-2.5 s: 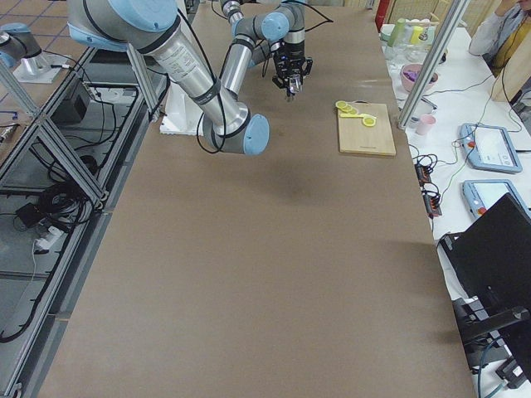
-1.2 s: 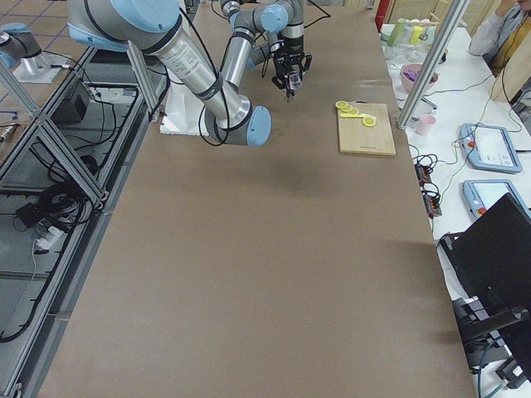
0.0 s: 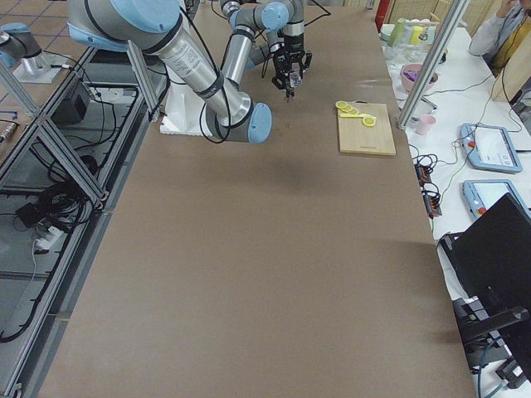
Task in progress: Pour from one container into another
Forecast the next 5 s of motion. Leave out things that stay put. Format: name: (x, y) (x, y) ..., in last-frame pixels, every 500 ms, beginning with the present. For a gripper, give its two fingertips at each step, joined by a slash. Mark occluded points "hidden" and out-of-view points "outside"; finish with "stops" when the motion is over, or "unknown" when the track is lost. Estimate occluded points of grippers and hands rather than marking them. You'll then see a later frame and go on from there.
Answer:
small clear glass cup: (295, 79) (296, 79) (296, 80) (297, 79) (297, 78) (298, 77) (304, 87) (309, 96) hidden hidden hidden
steel double-cone jigger: (289, 93) (289, 93) (289, 93) (289, 93) (289, 94) (289, 95) hidden hidden hidden (319, 63) (315, 63)
robot's left gripper: (293, 97)/(289, 97) (293, 97)/(289, 98) (293, 97)/(289, 98) (293, 97)/(289, 98) (293, 98)/(288, 98) (293, 98)/(288, 99) (295, 97)/(291, 98) (307, 87)/(303, 88) (316, 77)/(313, 79) (325, 65)/(322, 67) (328, 54)/(325, 56)
robot's right gripper: (289, 82)/(300, 80) (290, 83)/(301, 80) (291, 83)/(301, 81) (291, 82)/(302, 80) (290, 81)/(301, 78) (292, 81)/(303, 78) (299, 85)/(311, 82) (303, 101)/(315, 97) (307, 125)/(320, 122) (316, 153)/(329, 151) (318, 177)/(331, 175)

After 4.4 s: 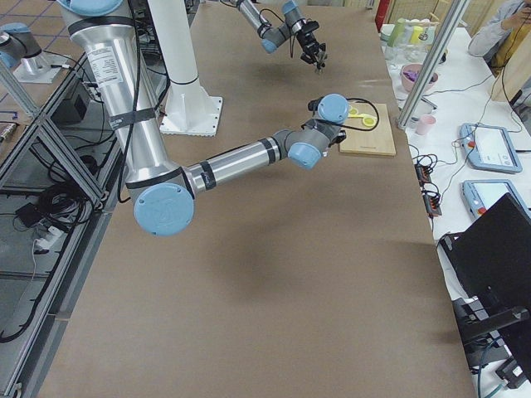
steel double-cone jigger: (320, 63) (316, 63) (311, 64) (307, 64) (304, 68) (301, 72) (297, 72) (295, 71) (293, 70) stops
robot's left gripper: (323, 68)/(320, 70) (328, 55)/(325, 58) (321, 61)/(319, 63) (312, 66)/(310, 68) (307, 70)/(305, 72) (305, 75)/(303, 77) (300, 77)/(299, 79) (298, 72)/(296, 74) (297, 71)/(295, 73) (295, 72)/(293, 74) (292, 74)/(290, 76)
robot's right gripper: (315, 147)/(328, 144) (318, 173)/(331, 171) (317, 188)/(330, 186) (315, 201)/(328, 198) (316, 204)/(329, 202) (323, 191)/(336, 190) (318, 180)/(331, 180) (309, 181)/(322, 182) (304, 182)/(316, 184) (297, 184)/(309, 187) (293, 187)/(305, 190)

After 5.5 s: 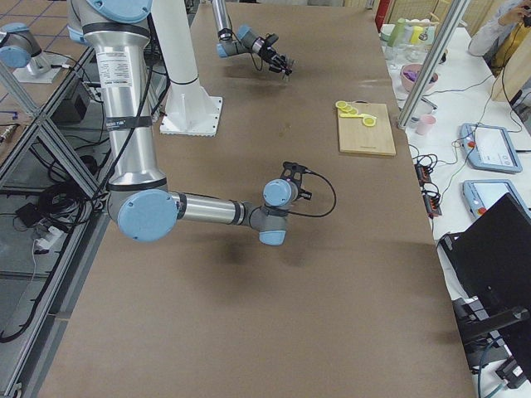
robot's left gripper: (291, 73)/(289, 75) (291, 73)/(289, 75) (290, 73)/(288, 75) (289, 74)/(287, 76) (288, 75)/(285, 77) (287, 76)/(284, 78) (287, 74)/(282, 79) (288, 70)/(278, 77) (287, 67)/(277, 74) (286, 63)/(276, 70) (287, 55)/(276, 61)
robot's right gripper: (293, 189)/(304, 193) (292, 189)/(304, 193) (292, 189)/(304, 192) (292, 188)/(305, 192) (288, 186)/(308, 192) (284, 181)/(305, 186) (284, 182)/(306, 190) (296, 201)/(316, 215) (308, 240)/(322, 262) (292, 266)/(291, 295) (286, 271)/(278, 300)

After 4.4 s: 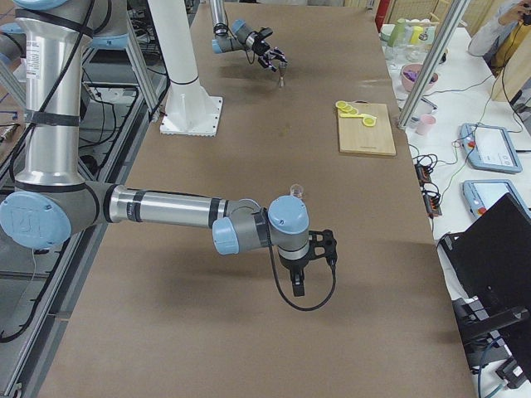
robot's left gripper: (286, 64)/(276, 71) (286, 57)/(275, 63) (290, 49)/(279, 55) (296, 45)/(286, 54) (313, 38)/(304, 49) (322, 31)/(315, 42) (313, 27)/(308, 37) (303, 24)/(300, 33) (301, 24)/(299, 32) (305, 15)/(305, 24) (297, 3)/(299, 10)
robot's right gripper: (296, 262)/(299, 291) (287, 270)/(279, 299) (284, 273)/(276, 303) (283, 274)/(276, 303) (287, 273)/(281, 303) (287, 273)/(281, 304) (286, 274)/(281, 305) (281, 278)/(275, 308) stops

